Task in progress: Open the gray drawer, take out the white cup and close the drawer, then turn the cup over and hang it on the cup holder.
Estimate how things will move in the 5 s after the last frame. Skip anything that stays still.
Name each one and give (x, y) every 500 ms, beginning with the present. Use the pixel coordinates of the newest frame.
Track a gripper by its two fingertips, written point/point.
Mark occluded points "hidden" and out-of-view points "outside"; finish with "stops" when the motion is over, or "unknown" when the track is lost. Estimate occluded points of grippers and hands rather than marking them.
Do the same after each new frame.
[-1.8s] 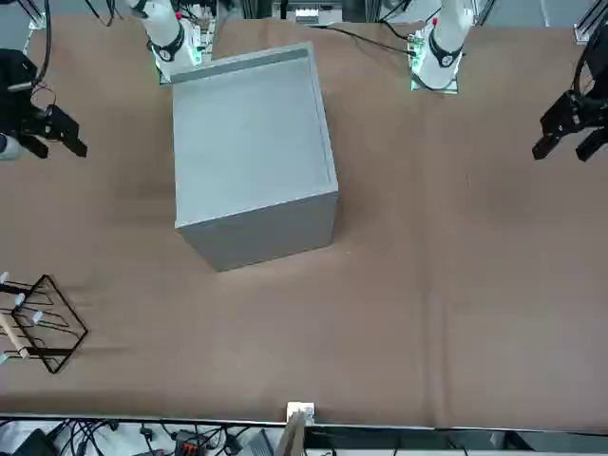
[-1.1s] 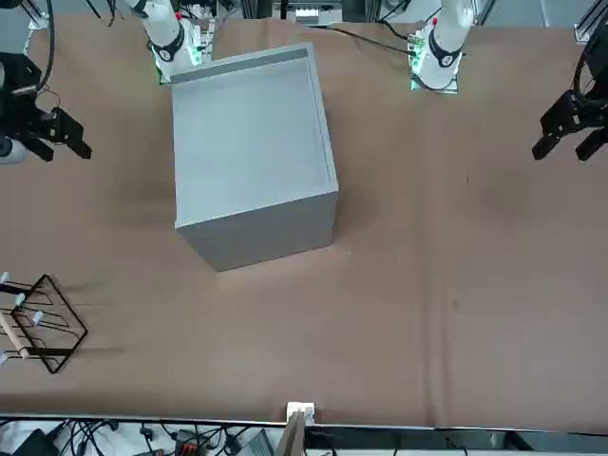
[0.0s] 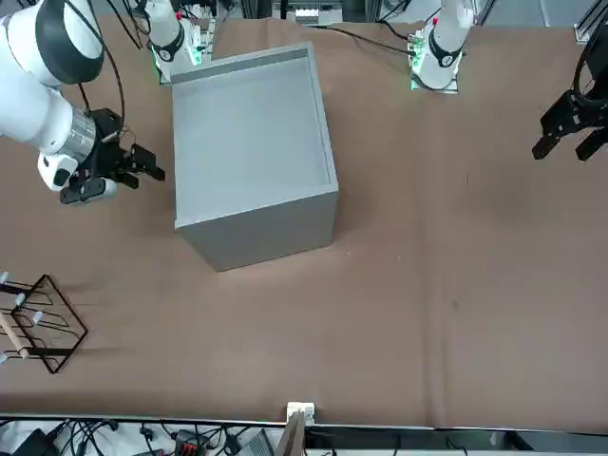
gray drawer with wooden interior: hidden hidden hidden hidden hidden (220, 167) (201, 171) (181, 176) (163, 179) (156, 180) (155, 180)
white cup with black handle: hidden hidden hidden hidden hidden hidden hidden (168, 173) (156, 176) (149, 178) (148, 179)
left gripper: (163, 178)/(137, 186) (172, 175)/(148, 188) (181, 172)/(159, 189) (181, 177)/(158, 190) (180, 180)/(160, 192) (176, 183)/(159, 194) (153, 185)/(137, 198) (130, 188)/(116, 203) (111, 189)/(95, 205) (100, 190)/(75, 202) (80, 179)/(51, 190)

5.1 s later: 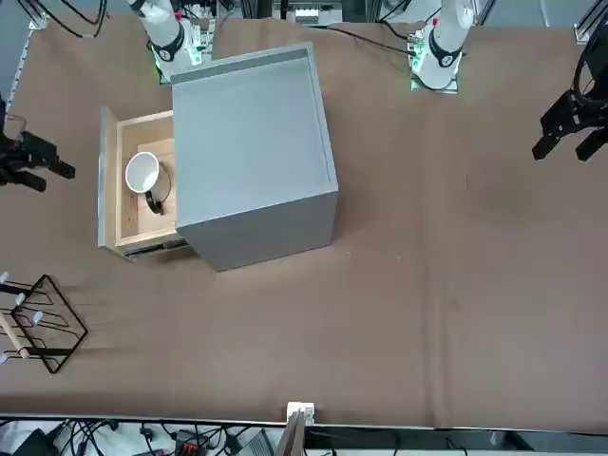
white cup with black handle: (148, 179) (148, 179) (148, 179) (148, 179) (148, 179) (148, 179) (148, 179) (148, 179) (143, 185) (134, 174) (124, 162)
left gripper: (74, 175)/(45, 187) (108, 161)/(79, 176) (130, 151)/(102, 172) (143, 147)/(119, 174) (151, 143)/(131, 175) (158, 144)/(141, 175) (159, 147)/(144, 175) (156, 158)/(149, 170) (150, 167)/(146, 173) (142, 153)/(138, 159) (134, 140)/(129, 145)

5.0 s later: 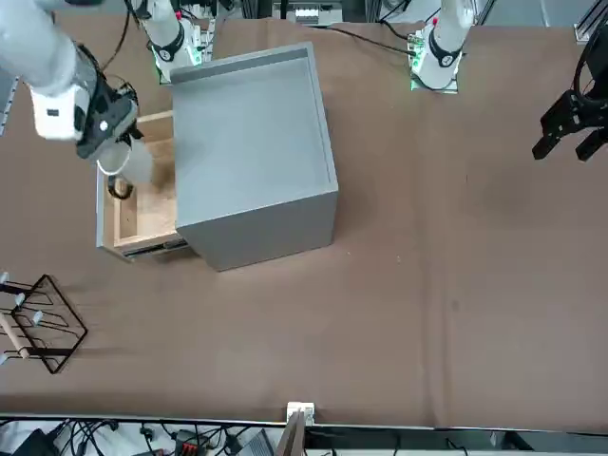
white cup with black handle: (124, 162) (89, 160) (54, 158) (34, 161) (57, 180) (81, 198) (96, 210) stops
left gripper: (134, 140)/(129, 145) (102, 146)/(98, 151) (70, 152)/(67, 157) (50, 162)/(48, 167) (68, 185)/(66, 190) (87, 208)/(83, 214) (99, 223)/(95, 228) (102, 223)/(95, 240) (83, 206)/(91, 233) (85, 209)/(85, 220) (95, 203)/(93, 207)

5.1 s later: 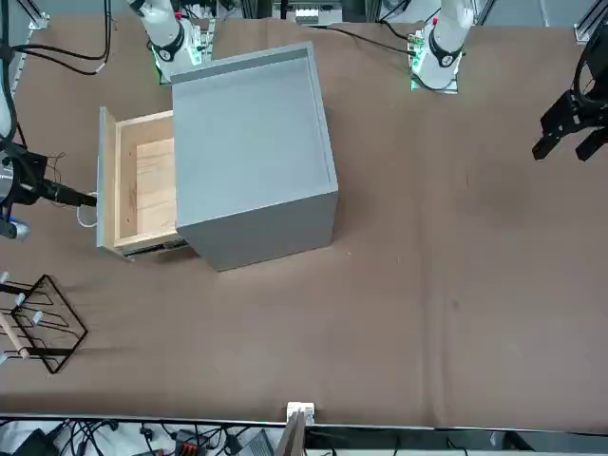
gray drawer with wooden interior: (154, 181) (156, 180) (168, 178) (181, 175) (198, 172) (207, 170) hidden hidden hidden hidden hidden
left gripper: (98, 200)/(96, 204) (100, 196)/(99, 199) (113, 194)/(112, 197) (127, 192)/(125, 195) (145, 186)/(143, 190) (159, 182)/(158, 187) (169, 182)/(167, 187) (178, 181)/(176, 186) (138, 188)/(132, 194) (96, 189)/(89, 196) (64, 192)/(61, 197)

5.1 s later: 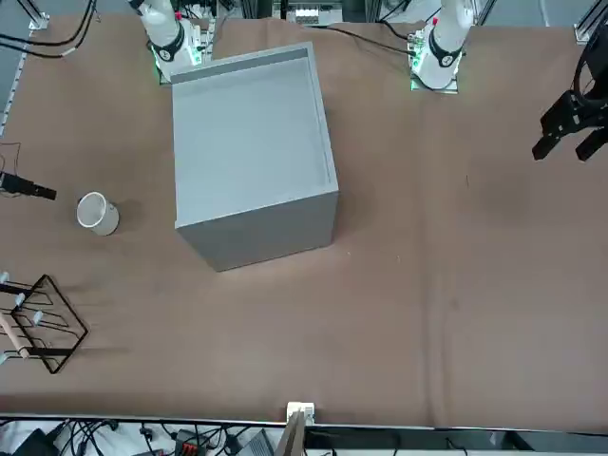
left gripper: (56, 193)/(54, 198) (44, 181)/(29, 194) (47, 176)/(35, 197) (54, 174)/(42, 197) (60, 172)/(48, 198) (68, 173)/(56, 200) (82, 181)/(68, 207) (90, 188)/(77, 212) (94, 190)/(80, 214) (95, 193)/(82, 213) (91, 199)/(84, 209)

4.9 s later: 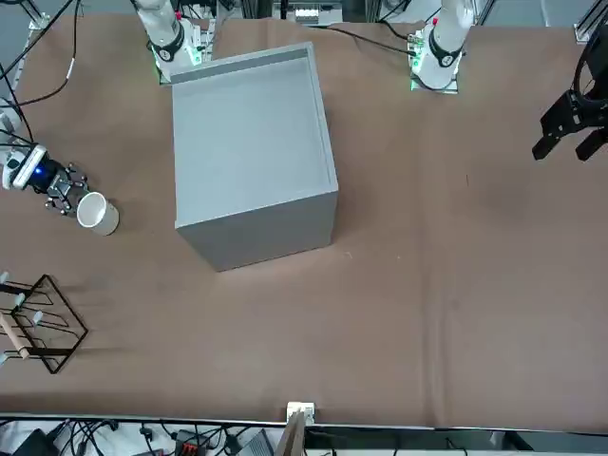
white cup with black handle: (98, 214) (95, 217) (86, 224) (51, 224) (45, 233) (49, 233) (50, 233) (54, 234) (60, 237) (56, 242) (52, 248)
left gripper: (92, 198)/(84, 210) (85, 203)/(82, 207) (77, 209)/(73, 213) (42, 204)/(38, 209) (40, 209)/(34, 215) (47, 209)/(41, 215) (46, 209)/(42, 214) (47, 211)/(43, 216) (51, 215)/(47, 219) (50, 220)/(45, 225) (49, 224)/(43, 231)

